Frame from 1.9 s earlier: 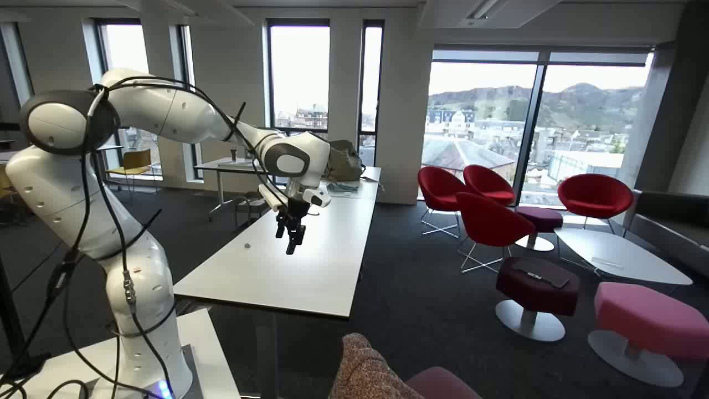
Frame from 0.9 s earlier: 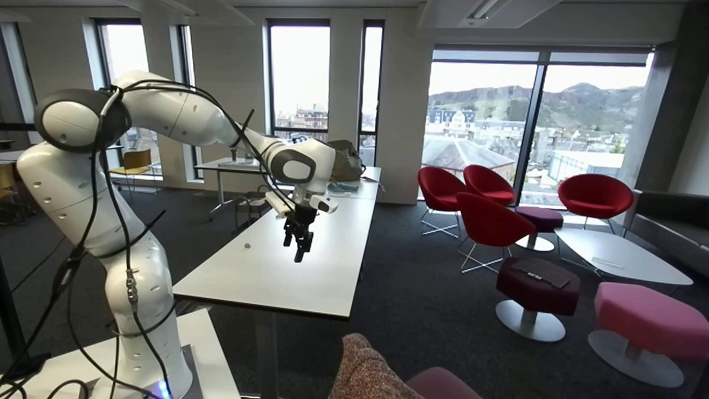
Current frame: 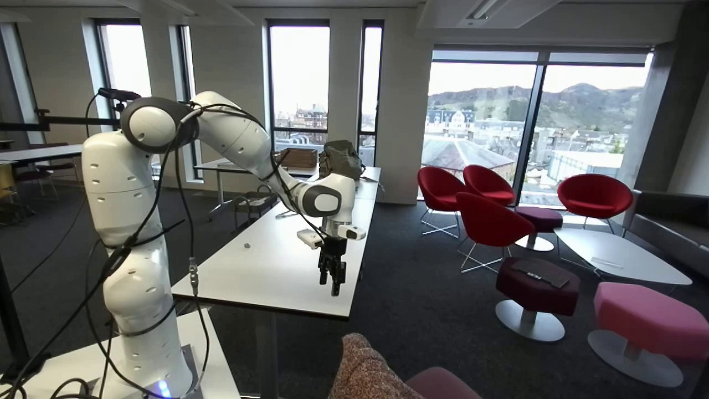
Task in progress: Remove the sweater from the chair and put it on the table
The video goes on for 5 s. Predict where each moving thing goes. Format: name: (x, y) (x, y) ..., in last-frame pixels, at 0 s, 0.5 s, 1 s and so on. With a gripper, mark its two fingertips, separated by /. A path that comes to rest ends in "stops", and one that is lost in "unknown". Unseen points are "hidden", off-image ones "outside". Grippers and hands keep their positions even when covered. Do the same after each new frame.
gripper: (336, 296)/(324, 285) (335, 305)/(320, 297) (335, 323)/(316, 322) (335, 324)/(316, 323) (336, 324)/(317, 323) (354, 325)/(335, 328) (362, 349)/(343, 352) (366, 354)/(347, 356) (365, 358)/(354, 360) (360, 361)/(358, 361) (362, 355)/(360, 356)

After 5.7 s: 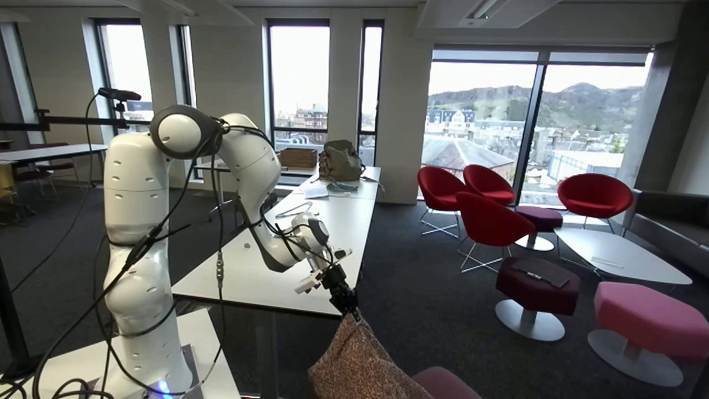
brown knitted sweater: (362, 368) (360, 354) (352, 342) (348, 337) (341, 332) (334, 327) (332, 324) (333, 324) (338, 314) (347, 282) (348, 264)
gripper: (359, 322)/(357, 323) (351, 296)/(349, 297) (341, 270)/(339, 270) (344, 262)/(341, 262) (336, 258)/(333, 258) (336, 243)/(334, 243) (335, 240)/(332, 240) (333, 241)/(330, 241) (344, 229)/(341, 229) (361, 178)/(358, 179) (352, 152)/(350, 153)

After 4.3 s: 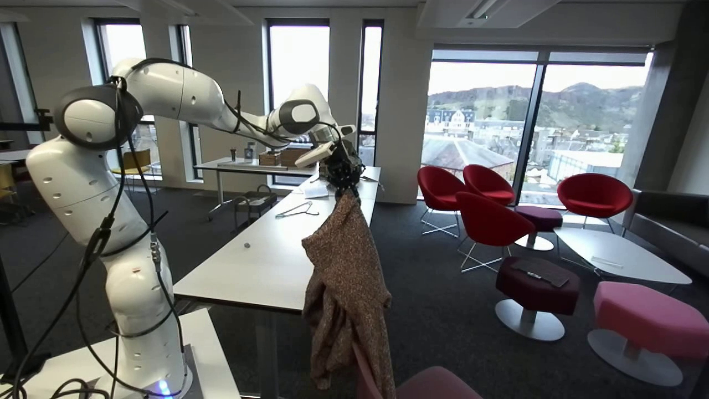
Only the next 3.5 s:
brown knitted sweater: (347, 290) (347, 272) (348, 254) (338, 265) (333, 276) (333, 281) (334, 288) (334, 292)
gripper: (357, 199)/(354, 200) (359, 162)/(357, 164) (342, 150)/(340, 151) (324, 175)/(322, 176) (307, 199)/(304, 200) (299, 212)/(296, 213) (302, 215)/(291, 217) (320, 201)/(301, 209)

